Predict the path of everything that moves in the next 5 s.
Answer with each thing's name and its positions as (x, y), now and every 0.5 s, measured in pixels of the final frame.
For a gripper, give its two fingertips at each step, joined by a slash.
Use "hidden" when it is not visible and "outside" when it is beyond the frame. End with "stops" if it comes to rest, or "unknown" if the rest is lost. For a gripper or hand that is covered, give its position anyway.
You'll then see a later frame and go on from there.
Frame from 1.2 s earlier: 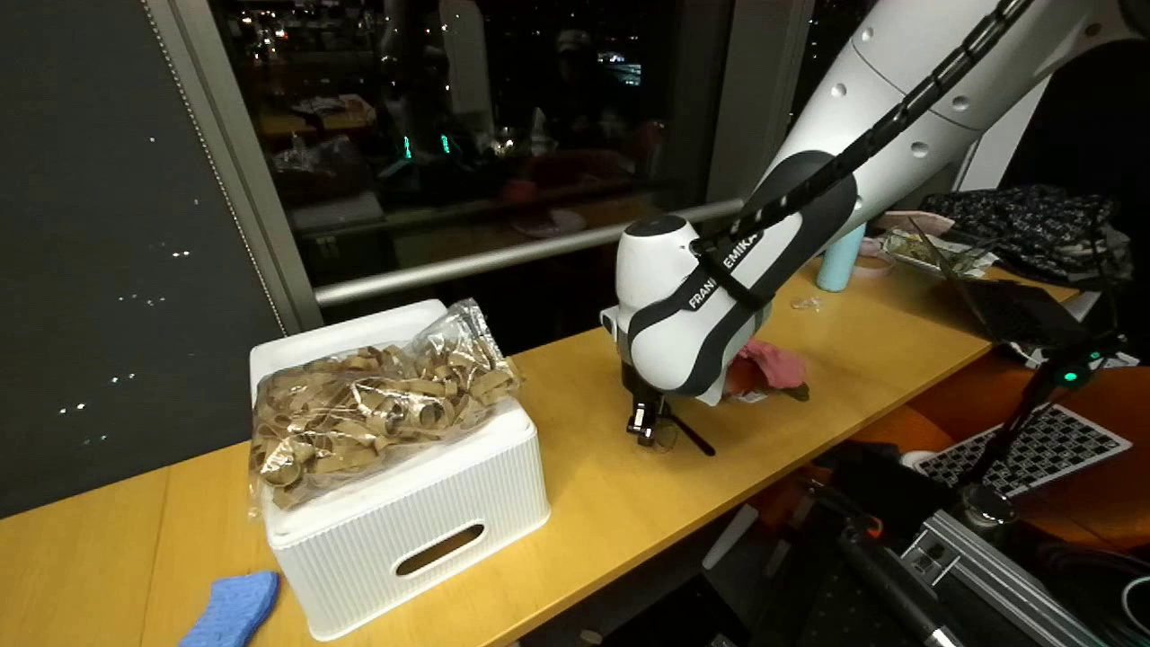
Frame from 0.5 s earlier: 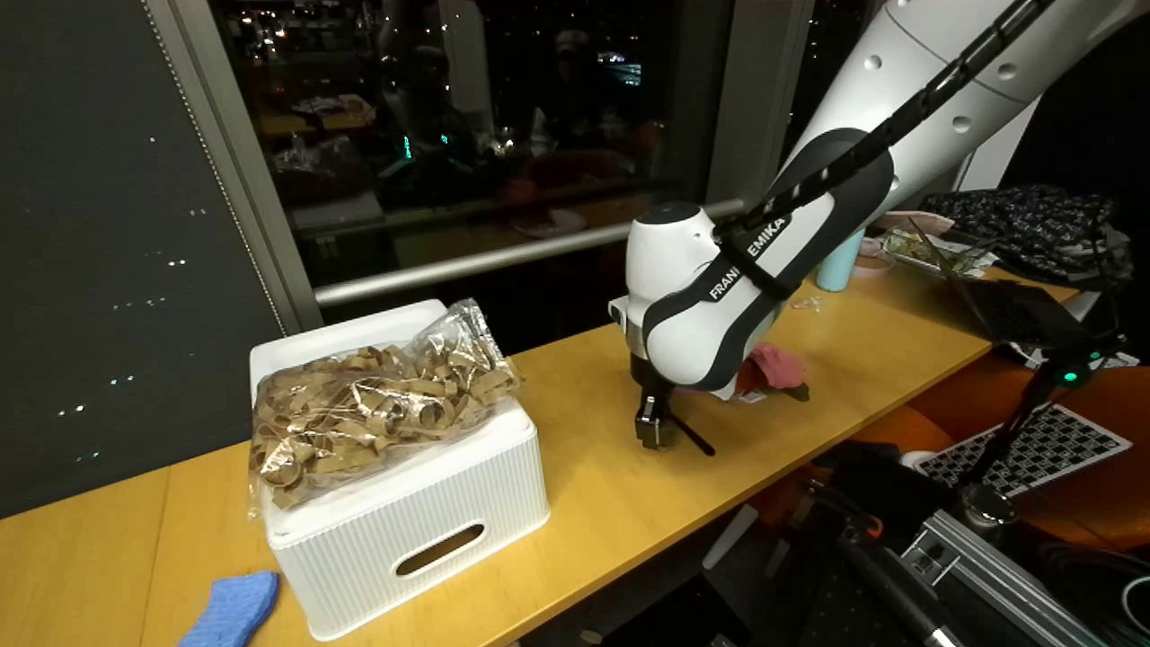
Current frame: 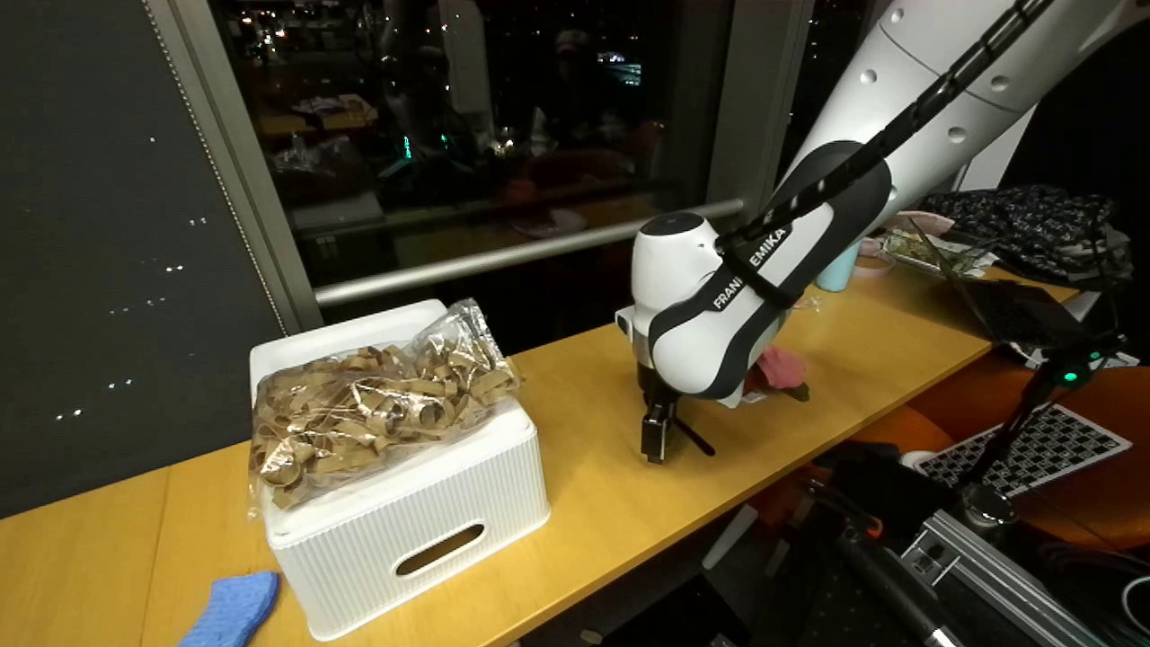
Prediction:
small brown ring: (663, 439) (663, 439) (663, 438) (661, 433) (619, 373) (558, 339) (531, 339) (515, 357) (497, 362) (480, 364) (471, 365)
gripper: (669, 418)/(656, 460) (673, 423)/(661, 463) (665, 439)/(660, 456) (657, 439)/(657, 440) (621, 378)/(621, 379) (555, 338)/(554, 339) (536, 348)/(535, 348) (506, 358)/(506, 359) (500, 359)/(500, 360) (475, 366)/(475, 367) (463, 362)/(463, 363)

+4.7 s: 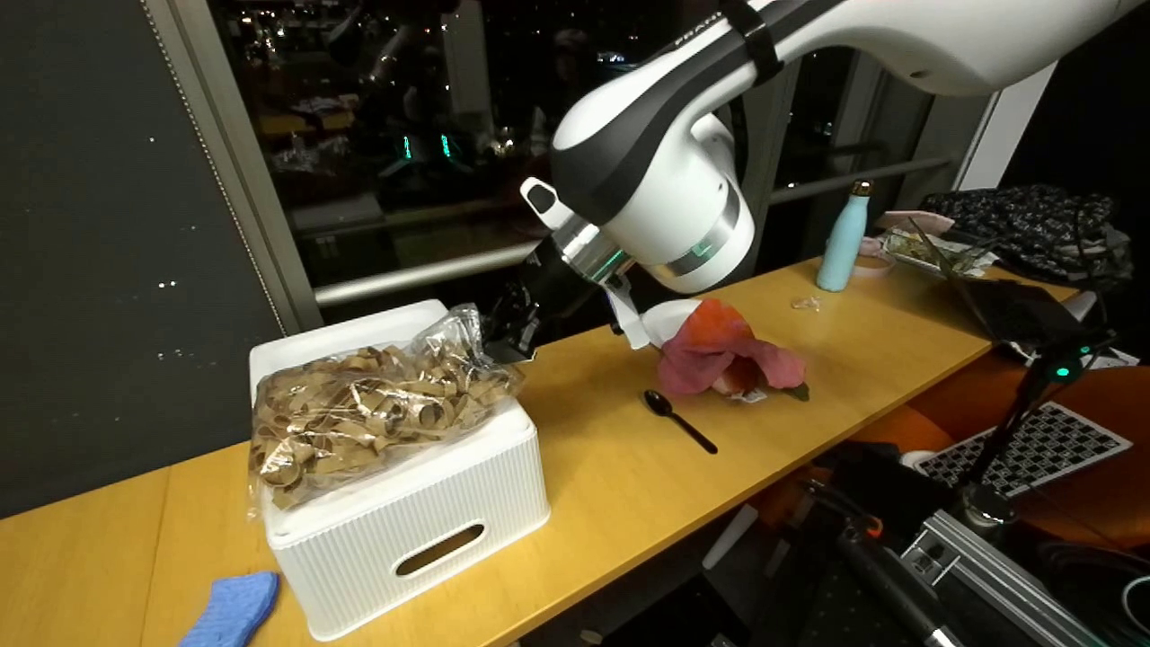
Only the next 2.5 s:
gripper: (469, 366)/(469, 367) (462, 358)/(461, 366) (468, 335)/(466, 368) (483, 331)/(482, 370) (529, 318)/(528, 359) (564, 312)/(561, 357)

